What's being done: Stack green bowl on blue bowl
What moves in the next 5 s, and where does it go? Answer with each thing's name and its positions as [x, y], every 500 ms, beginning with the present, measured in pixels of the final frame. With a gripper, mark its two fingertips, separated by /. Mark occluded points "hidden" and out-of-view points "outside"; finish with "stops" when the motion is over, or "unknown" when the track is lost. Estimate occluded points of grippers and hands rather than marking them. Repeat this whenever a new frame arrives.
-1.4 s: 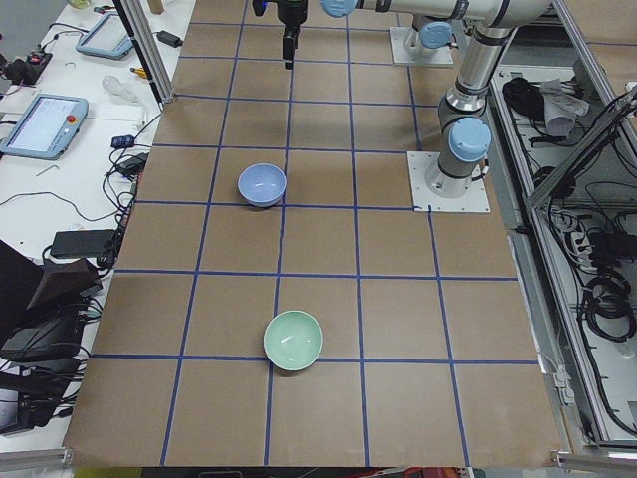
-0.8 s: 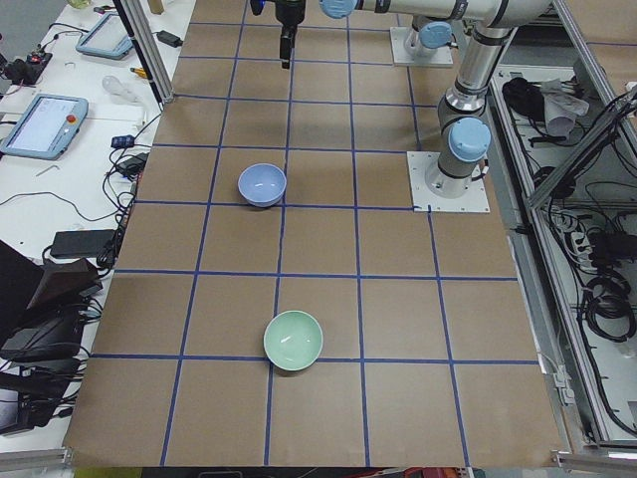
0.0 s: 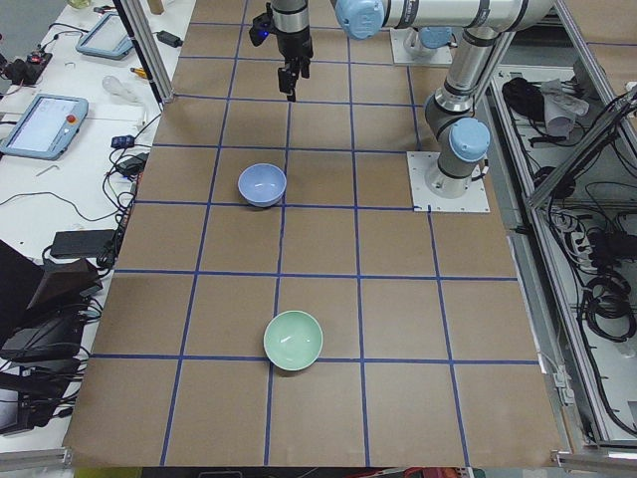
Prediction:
green bowl: [293, 341] [293, 341] [293, 341] [293, 341] [293, 341] [293, 341] [293, 341] [293, 342] [278, 305] [259, 257] [253, 223]
black robot gripper: [291, 101]/[302, 84] [288, 174]/[312, 153] [285, 247]/[322, 227] [284, 307]/[328, 297] [289, 323]/[332, 316] [295, 339]/[335, 335] [302, 347]/[333, 346] [311, 346]/[322, 346] [300, 307]/[307, 307] [284, 258]/[290, 258] [277, 222]/[283, 222]

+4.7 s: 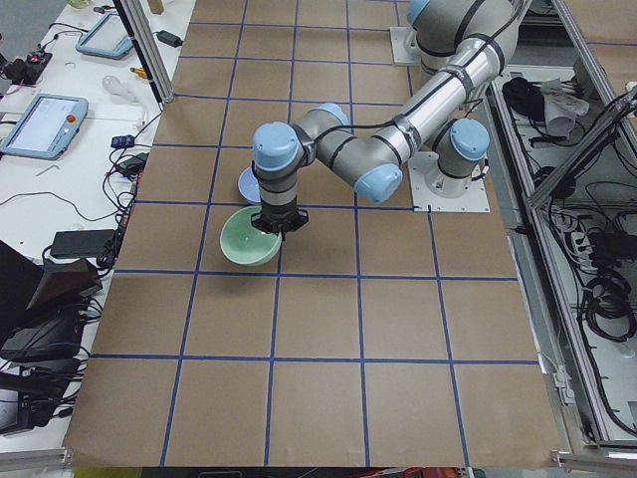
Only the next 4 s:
green bowl: [251, 236] [254, 212] [257, 189] [260, 171] [261, 175] [261, 178] stops
black robot gripper: [277, 236]/[283, 236] [278, 212]/[283, 211] [279, 187]/[284, 187] [279, 165]/[286, 163] [276, 151]/[293, 145] [273, 136]/[300, 127] [280, 115]/[308, 100] [294, 90]/[313, 70] [299, 75]/[307, 57]

